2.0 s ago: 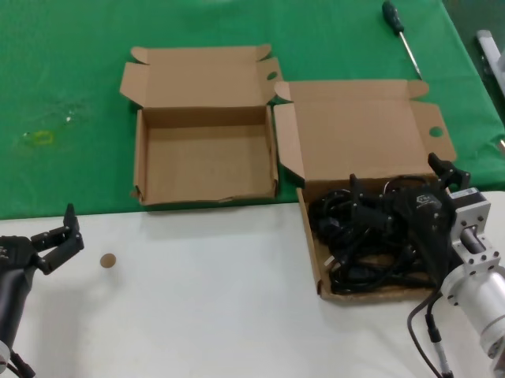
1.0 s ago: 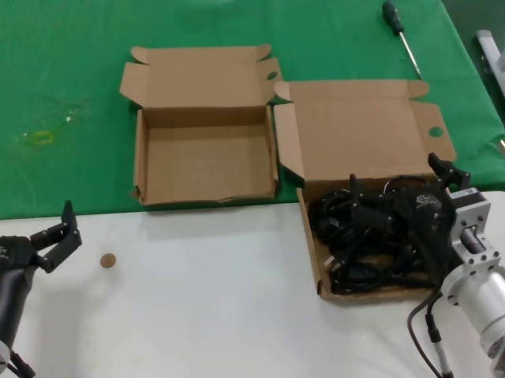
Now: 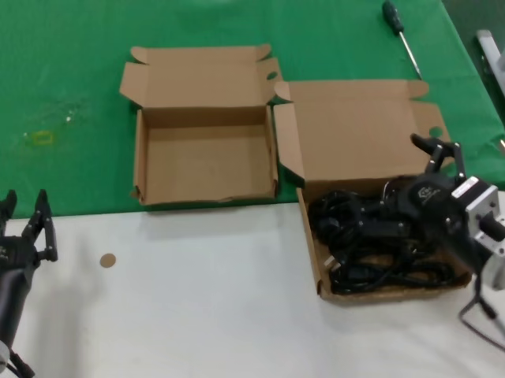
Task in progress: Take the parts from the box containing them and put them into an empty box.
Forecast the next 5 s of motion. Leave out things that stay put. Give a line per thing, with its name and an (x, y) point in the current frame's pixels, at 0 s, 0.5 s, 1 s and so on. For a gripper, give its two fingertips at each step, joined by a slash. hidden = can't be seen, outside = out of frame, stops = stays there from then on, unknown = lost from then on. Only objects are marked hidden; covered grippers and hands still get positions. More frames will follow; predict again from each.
black bundled power cord: (377, 217) (377, 217) (377, 217) (377, 217) (376, 217) (373, 216) (371, 214) (369, 213) (311, 157) (251, 137) (221, 144)
robot's left gripper: (14, 198)/(46, 196) (24, 196)/(37, 195) stops
robot's right gripper: (352, 190)/(417, 139) (373, 223)/(393, 139) (402, 264)/(381, 186) (400, 240)/(372, 173) (389, 230)/(365, 174) (380, 228)/(364, 192) (379, 215)/(373, 202) (380, 207)/(377, 196) (337, 139)/(336, 126) (261, 134)/(260, 122) (225, 141)/(223, 130)

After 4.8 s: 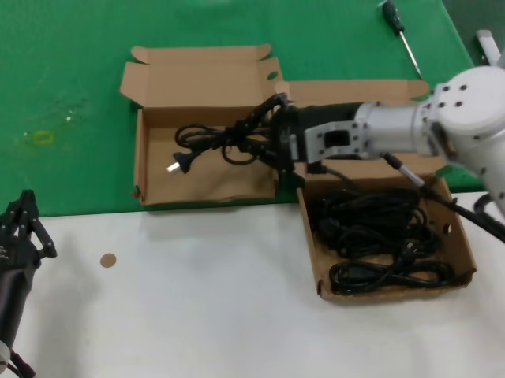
black bundled power cord: (226, 145) (215, 142) (213, 138) (211, 135) stops
robot's left gripper: (27, 196)/(34, 195) (27, 196)/(34, 195) (27, 196)/(34, 195) (27, 196)/(34, 195) (27, 196)/(34, 195) (23, 196)/(37, 195) (7, 200)/(52, 197) outside/(63, 201) outside/(71, 205) stops
robot's right gripper: (235, 141)/(234, 130) (222, 135)/(220, 125) (221, 143)/(218, 126) (243, 149)/(238, 105) (265, 157)/(261, 92) (264, 166)/(274, 90) (267, 168)/(298, 96) (282, 170)/(332, 109) (310, 172)/(375, 129) (349, 178)/(423, 155) (357, 179)/(432, 159)

